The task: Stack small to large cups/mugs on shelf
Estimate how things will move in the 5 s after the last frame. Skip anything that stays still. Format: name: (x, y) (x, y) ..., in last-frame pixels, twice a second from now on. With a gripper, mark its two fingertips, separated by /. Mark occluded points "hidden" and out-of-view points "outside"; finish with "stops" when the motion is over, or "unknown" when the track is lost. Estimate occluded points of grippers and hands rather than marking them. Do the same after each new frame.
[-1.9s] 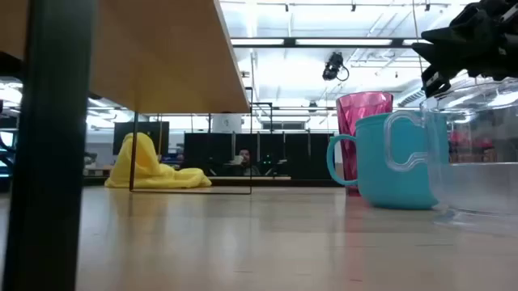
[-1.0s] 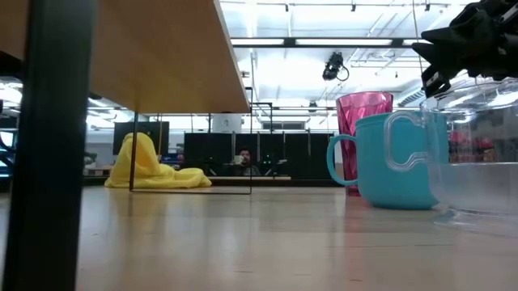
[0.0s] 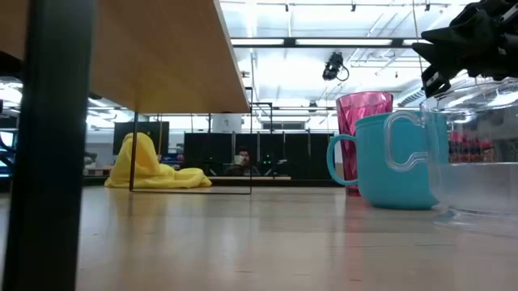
robot's left gripper: (118, 57)/(116, 55) outside outside outside outside outside outside outside outside outside outside
robot's right gripper: (419, 39)/(411, 49) (419, 39)/(410, 49) outside outside outside outside outside outside (503, 64)/(516, 77) (506, 112)/outside (489, 125)/(498, 127)

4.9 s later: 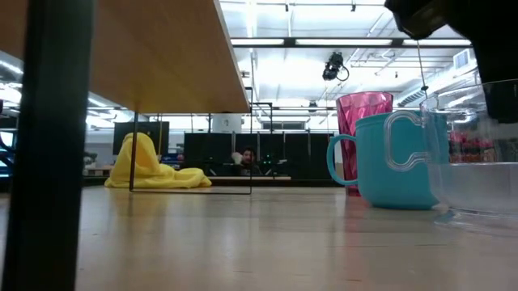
clear plastic mug: (476, 154) (467, 155) (479, 99) hidden (265, 26) (230, 41) (218, 50) stops
robot's left gripper: outside outside outside outside outside outside outside outside outside outside (172, 26)/(171, 22)
robot's right gripper: (495, 122)/(506, 125) (475, 129)/(476, 129) (487, 76)/(487, 77) outside (297, 17)/(297, 17) (244, 35)/(244, 35) (226, 43)/(226, 43) (228, 50)/(228, 50) stops

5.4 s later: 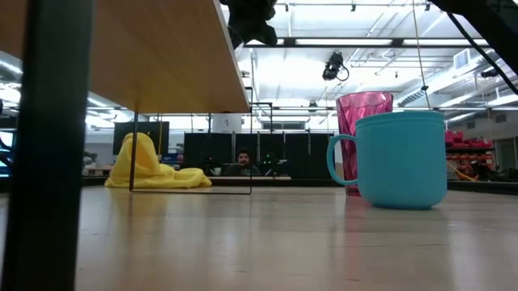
robot's left gripper: (178, 40)/(178, 31) (183, 47)/(182, 36) (194, 48)/(194, 38) (195, 46)/(195, 38) (195, 44)/(195, 42) (190, 52)/(190, 50) (185, 59)/(185, 57) (184, 60)/(184, 57) (183, 60)/(183, 57) stops
robot's right gripper: (228, 50)/(228, 50) (225, 48)/(225, 48) (234, 54)/(234, 55) (234, 54)/(234, 55) (234, 55)/(235, 55) (226, 49)/(230, 54) (230, 0)/(236, 10) outside/(259, 5) (252, 48)/(258, 56) (247, 66)/(252, 72) (239, 61)/(243, 68)

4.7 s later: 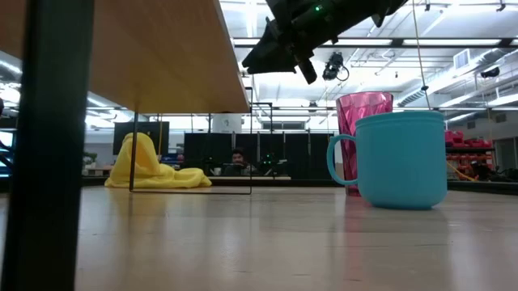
robot's left gripper: (182, 60)/(182, 56) (179, 64)/(179, 59) (162, 67)/(162, 62) (161, 63)/(161, 57) (159, 65)/(158, 60) (155, 59)/(154, 53) (134, 47)/(134, 39) (104, 45)/(102, 36) (66, 64)/(65, 58) (65, 77)/(66, 72) (65, 77)/(65, 72)
robot's right gripper: (245, 63)/(250, 70) (229, 59)/(234, 65) (218, 54)/(223, 61) (217, 56)/(222, 63) (217, 54)/(222, 61) (220, 60)/(225, 67) (253, 18)/(257, 27) (376, 1)/(381, 10) (442, 37)/(448, 44) (416, 98)/(429, 106) (406, 128)/(420, 134)

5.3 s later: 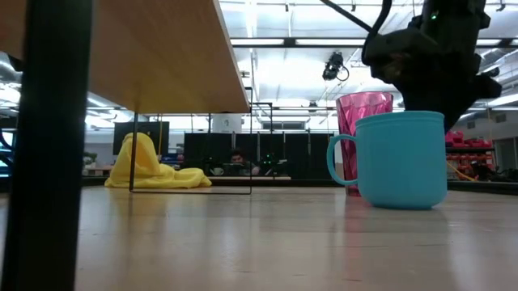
teal mug: (397, 160) (404, 142) (389, 69) (329, 0) (251, 0) (220, 1) (215, 6) (215, 8) (213, 9) stops
robot's left gripper: (65, 77)/(65, 72) (65, 77)/(65, 72) (65, 76)/(65, 72) (66, 76)/(65, 72) (87, 30)/(85, 23) outside outside outside outside outside outside
robot's right gripper: (414, 146)/(427, 150) (421, 145)/(423, 145) (406, 67)/(407, 68) outside outside outside (235, 2)/(236, 3) (234, 7)/(234, 8) (234, 10)/(234, 10) (228, 22)/(228, 23) (220, 19)/(222, 20)

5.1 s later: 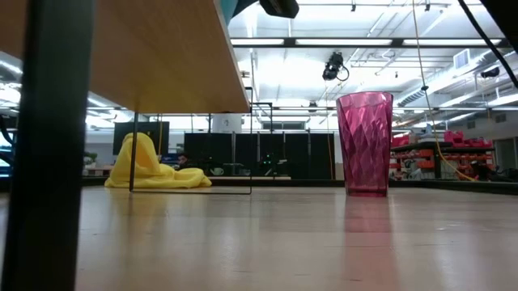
teal mug: (210, 11) (211, 11) (208, 11) (204, 12) (202, 13) (201, 13) (201, 13) (193, 13) hidden hidden hidden
robot's left gripper: outside outside (147, 0)/outside (145, 4)/outside (143, 5)/outside (141, 6)/outside (141, 6)/outside (133, 20)/(129, 11) (124, 20)/(119, 12) (119, 14)/(114, 5) (116, 16)/(112, 10)
robot's right gripper: (221, 19)/(222, 20) (221, 18)/(224, 21) outside outside outside outside (258, 1)/(260, 6) outside/(250, 4) outside/(244, 4) (195, 4)/(197, 9) outside

